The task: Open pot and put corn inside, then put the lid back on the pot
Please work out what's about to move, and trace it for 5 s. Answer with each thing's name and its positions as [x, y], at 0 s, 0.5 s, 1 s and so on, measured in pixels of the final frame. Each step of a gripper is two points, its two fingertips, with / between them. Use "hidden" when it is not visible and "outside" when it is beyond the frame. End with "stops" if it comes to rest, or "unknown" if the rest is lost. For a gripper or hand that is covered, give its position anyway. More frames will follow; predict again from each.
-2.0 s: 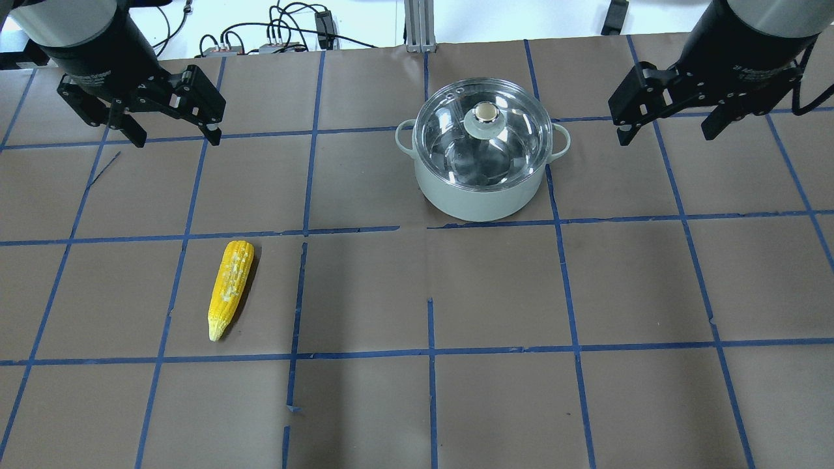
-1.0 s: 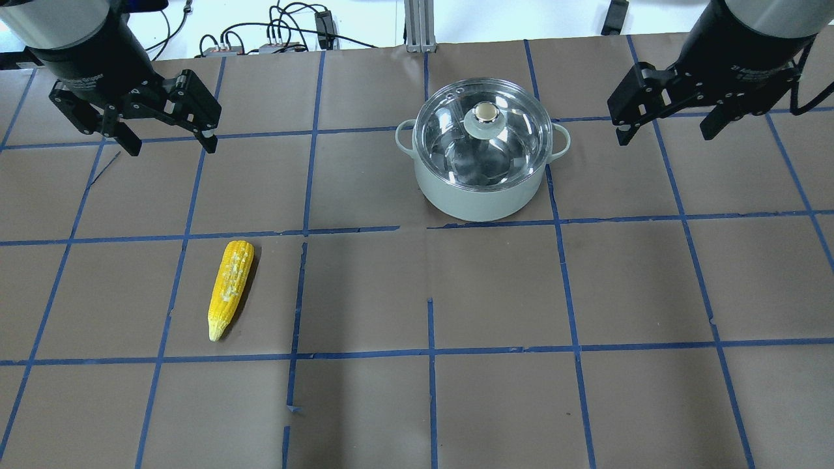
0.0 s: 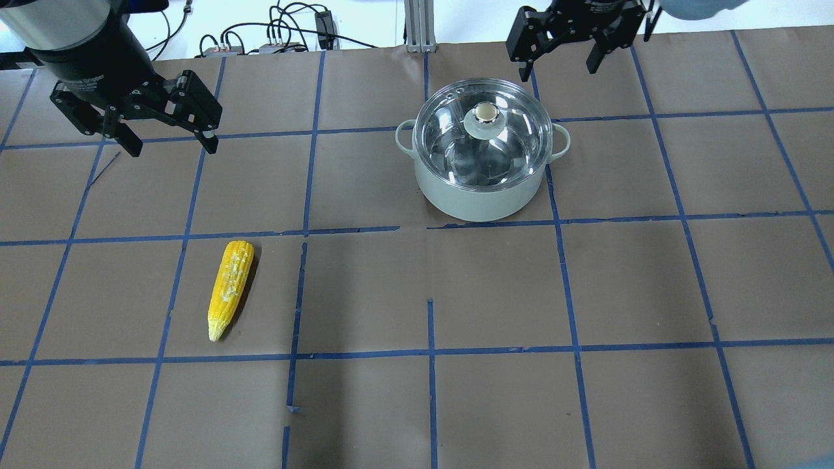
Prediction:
glass pot lid: [483, 132] [483, 132] [483, 132] [483, 132] [483, 132] [483, 132] [483, 132] [484, 130] [495, 119] [536, 75] [582, 107]
robot's left gripper: [141, 150]/[212, 147] [142, 151]/[212, 148] [142, 151]/[212, 148] [142, 152]/[212, 149] [142, 152]/[213, 149] [142, 152]/[213, 149] [142, 152]/[213, 150] [142, 152]/[213, 149] [143, 154]/[214, 152] [145, 156]/[214, 154] [139, 182]/[205, 181]
robot's right gripper: [521, 80]/[581, 74] [487, 84]/[542, 79] [471, 105]/[522, 99] [462, 101]/[513, 99] [463, 104]/[512, 104] [460, 114]/[508, 113] [462, 118]/[504, 117] [468, 121]/[496, 120] [466, 108]/[494, 108] [508, 57]/[540, 56] [596, 73]/[636, 71]

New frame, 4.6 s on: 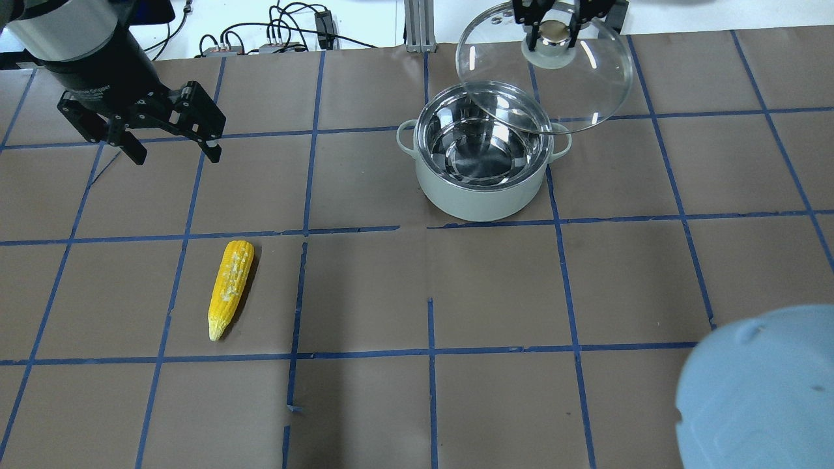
glass pot lid: [545, 66] [591, 118] [638, 169] [646, 164] [650, 159] [650, 159] [650, 159] [649, 160] [645, 159] [636, 157] [631, 161]
yellow corn cob: [231, 289] [231, 289] [231, 289] [231, 289] [231, 289] [231, 281] [243, 234] [314, 178] [400, 141] [444, 134] [460, 133]
robot's left gripper: [145, 159]/[214, 157] [135, 192]/[200, 191] [159, 237]/[211, 239] [194, 262]/[240, 265] [206, 272]/[249, 274] [218, 271]/[240, 272] [238, 224]/[251, 224] [308, 160]/[322, 158] [390, 121]/[404, 118] [431, 118]/[445, 115] [445, 117]/[461, 115]
robot's right gripper: [527, 51]/[561, 49] [607, 92]/[648, 90] [620, 150]/[661, 148] [627, 145]/[668, 142] [628, 143]/[669, 140] [629, 142]/[670, 140] [628, 143]/[669, 141] [628, 144]/[669, 142] [623, 143]/[663, 140] [617, 141]/[656, 139] [612, 146]/[649, 143]

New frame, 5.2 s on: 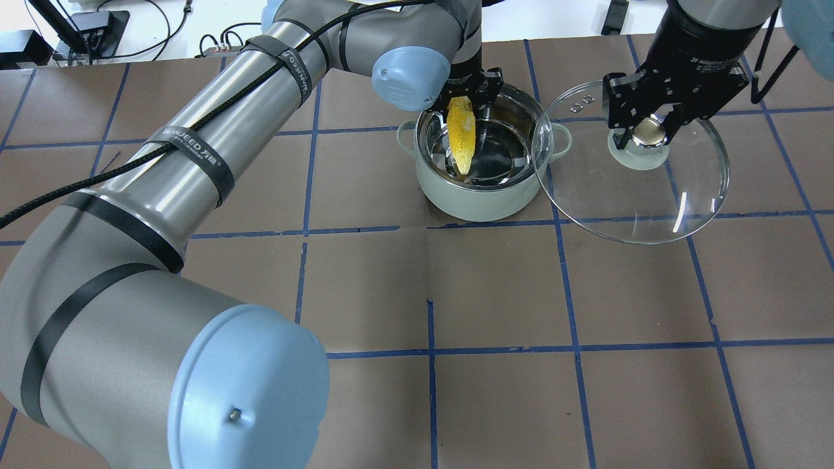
glass pot lid: [631, 162] [631, 160] [632, 158] [605, 139] [559, 123] [521, 117] [497, 115] [490, 114] [485, 115] [484, 120] [484, 124]
yellow corn cob: [461, 132] [474, 138] [486, 144] stops
robot's left gripper: [442, 115]/[466, 112] [428, 114]/[476, 107] [374, 119]/[423, 116] [248, 150]/[306, 149] [154, 160]/[224, 160] [143, 143]/[215, 143] [154, 144]/[224, 143] stops
robot's right gripper: [612, 146]/[649, 144] [612, 146]/[649, 143] [613, 143]/[651, 141] [596, 126]/[633, 124] [540, 105]/[574, 103] [501, 103]/[531, 101] [480, 103]/[508, 101] [475, 101]/[502, 98] [467, 101]/[493, 99] stops

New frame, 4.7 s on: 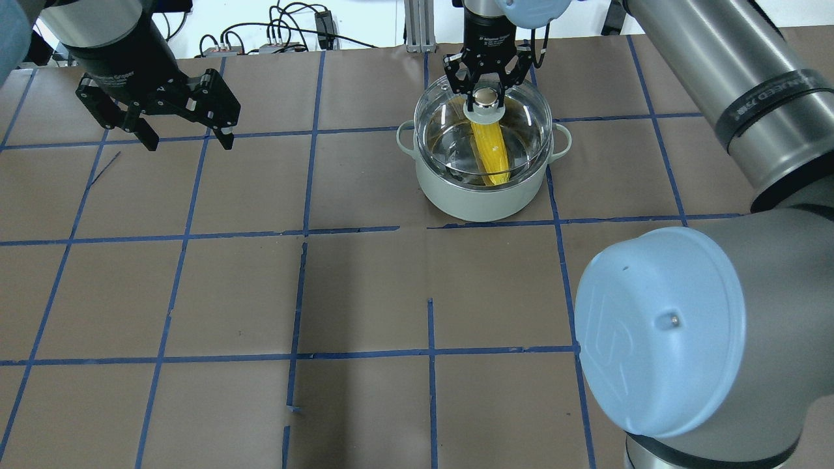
robot's right gripper: [466, 108]/[493, 105] [468, 107]/[495, 104] [468, 112]/[495, 109] [468, 115]/[495, 112] [469, 117]/[496, 114] [470, 118]/[497, 115] [467, 115]/[500, 111] [467, 94]/[507, 90] [479, 40]/[529, 34] [535, 24]/[596, 16] [629, 94]/[700, 91]

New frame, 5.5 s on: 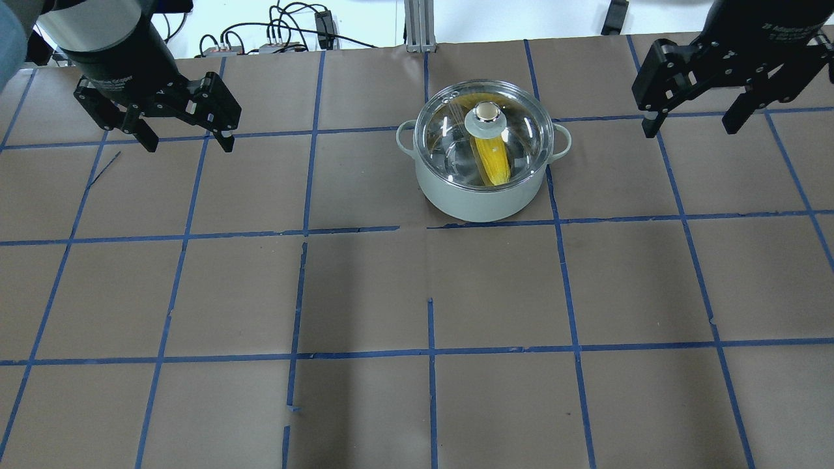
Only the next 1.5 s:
robot's right gripper: [640, 136]/[711, 134] [631, 151]/[700, 149] [625, 157]/[692, 155] [624, 156]/[691, 154]

